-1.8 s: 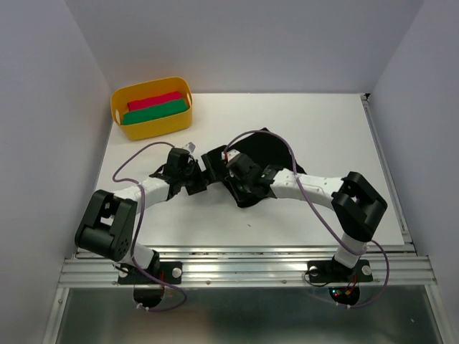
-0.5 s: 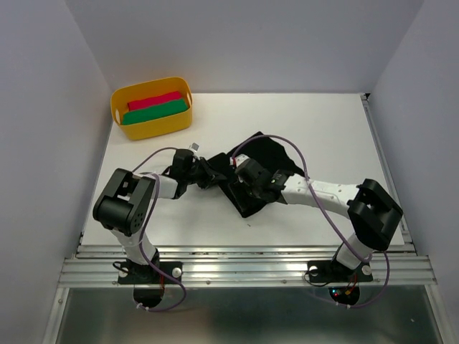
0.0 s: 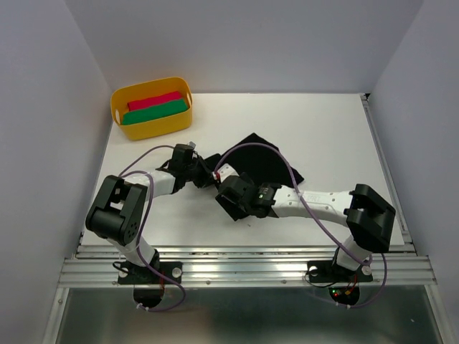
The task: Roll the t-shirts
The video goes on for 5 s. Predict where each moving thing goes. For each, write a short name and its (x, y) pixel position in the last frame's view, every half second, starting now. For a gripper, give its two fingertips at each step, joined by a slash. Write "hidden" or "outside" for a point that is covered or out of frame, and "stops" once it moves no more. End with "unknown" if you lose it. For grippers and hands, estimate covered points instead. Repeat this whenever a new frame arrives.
black t-shirt: (252, 173) (250, 174) (248, 175) (246, 176) (243, 178) (244, 182) (246, 184) (248, 185) (250, 185) stops
robot's left gripper: (221, 179)/(222, 179) (219, 180)/(220, 179) (219, 180)/(219, 179) (215, 180)/(220, 175) (205, 173)/(214, 165) (204, 169)/(211, 164) (213, 172)/(216, 170) (222, 170)/(223, 168) (228, 170)/(229, 169) (230, 170)/(232, 169) (232, 169)/(234, 168)
robot's right gripper: (234, 207)/(249, 193) (230, 211)/(244, 196) (235, 202)/(244, 195) (234, 200)/(236, 199) (225, 204)/(227, 203) (228, 207)/(229, 206) (233, 207)/(234, 207) (236, 207)/(237, 207) (247, 201)/(260, 200) (249, 188)/(253, 188) (255, 210)/(257, 210)

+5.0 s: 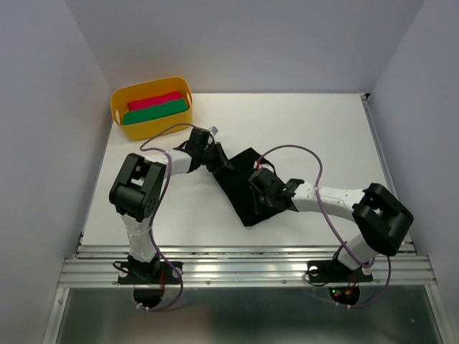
robot's left gripper: (232, 169)/(234, 168) (233, 170)/(235, 169) (234, 170)/(235, 169) (217, 183)/(219, 183) (225, 187)/(225, 187) (221, 192)/(221, 192) (219, 183)/(219, 183) (221, 181)/(221, 181) (219, 178)/(219, 178) (215, 167)/(215, 167) (195, 156)/(195, 156)
robot's right gripper: (255, 210)/(257, 210) (251, 198)/(253, 197) (241, 206)/(242, 206) (253, 210)/(255, 210) (253, 201)/(255, 200) (250, 207)/(252, 206) (263, 206)/(265, 205) (268, 209)/(270, 209) (272, 212)/(273, 212) (267, 202)/(273, 201) (252, 221)/(266, 211)

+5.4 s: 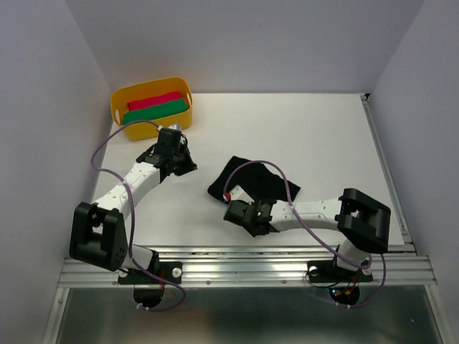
black t-shirt: (252, 192) (241, 193) (233, 193) (228, 192) (228, 192) (229, 191) (229, 191) (229, 190) (232, 185) (234, 180) (234, 179)
robot's left gripper: (196, 167)/(196, 167) (189, 177)/(206, 170) (192, 191)/(209, 181) (184, 190)/(200, 177) (181, 194)/(196, 179) (173, 186)/(189, 170) (188, 205)/(202, 189) (197, 198)/(208, 185) (207, 182)/(209, 180) (207, 178)/(210, 176) (207, 177)/(210, 175)
robot's right gripper: (255, 223)/(264, 214) (250, 217)/(250, 216) (238, 220)/(239, 219) (232, 218)/(233, 217) (231, 218)/(233, 217) (231, 217)/(233, 216) (232, 215)/(233, 214) (232, 215)/(233, 214) (229, 215)/(244, 205) (233, 213)/(246, 200) (234, 201)/(235, 200)

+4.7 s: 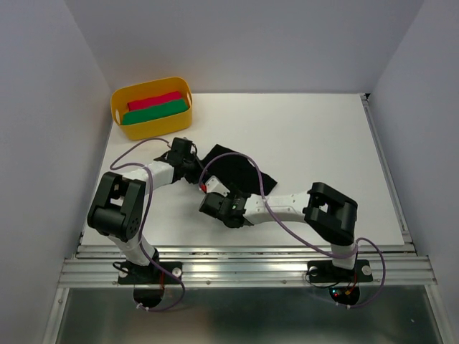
robot's left gripper: (207, 178)/(210, 176) (202, 179)/(213, 173) (184, 156)/(199, 150) (183, 168)/(198, 163) (194, 169)/(207, 164) (202, 160)/(214, 156) (206, 158)/(216, 154) (211, 149)/(211, 149) (207, 164)/(207, 164) (221, 161)/(221, 161) (228, 174)/(228, 174)
robot's right gripper: (232, 210)/(243, 199) (232, 202)/(234, 201) (223, 200)/(225, 199) (223, 194)/(224, 194) (230, 192)/(231, 193) (234, 187)/(239, 190) (247, 175)/(262, 178) (252, 181)/(252, 181) (264, 192)/(264, 192) (260, 169)/(260, 169) (250, 178)/(250, 178)

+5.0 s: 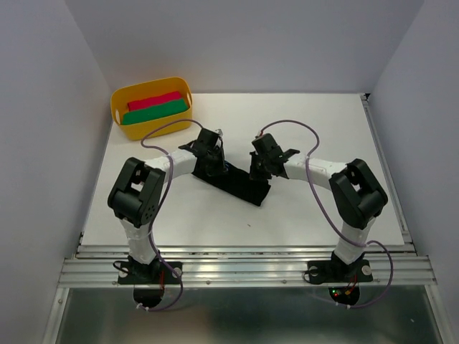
yellow basket: (152, 109) (152, 109) (152, 109) (152, 109) (152, 110) (153, 113) (153, 116) (153, 119) stops
robot's left gripper: (228, 174)/(228, 174) (209, 157)/(209, 157) (208, 170)/(208, 170) (172, 108)/(190, 104) (143, 111)/(158, 105) (152, 126)/(163, 122) (163, 129)/(175, 126) (170, 125)/(182, 122) (172, 123)/(184, 119) (177, 120)/(188, 118) (184, 126)/(195, 123)
robot's right gripper: (250, 178)/(250, 178) (256, 175)/(256, 175) (264, 187)/(264, 187) (260, 162)/(277, 162) (259, 165)/(277, 165) (258, 168)/(276, 167) (259, 170)/(277, 169) (259, 174)/(277, 173) stops

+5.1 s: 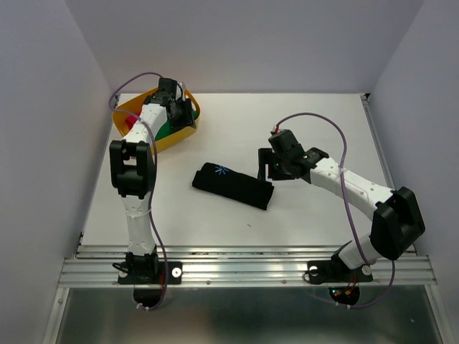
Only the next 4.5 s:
yellow basket: (156, 120) (160, 127) (164, 149) (164, 149) (164, 149) (164, 149) (164, 149) (170, 142) (184, 136) (202, 133)
robot's left gripper: (186, 130)/(197, 127) (190, 129)/(194, 129) (196, 130)/(196, 130) (195, 128)/(206, 128) (182, 93)/(199, 90) (132, 133)/(152, 124) (138, 138)/(151, 136) (148, 124)/(148, 124) (166, 111)/(166, 111) (196, 102)/(203, 106)
robot's right gripper: (259, 176)/(277, 175) (259, 176)/(277, 175) (259, 176)/(277, 175) (259, 176)/(277, 176) (256, 182)/(273, 182) stops

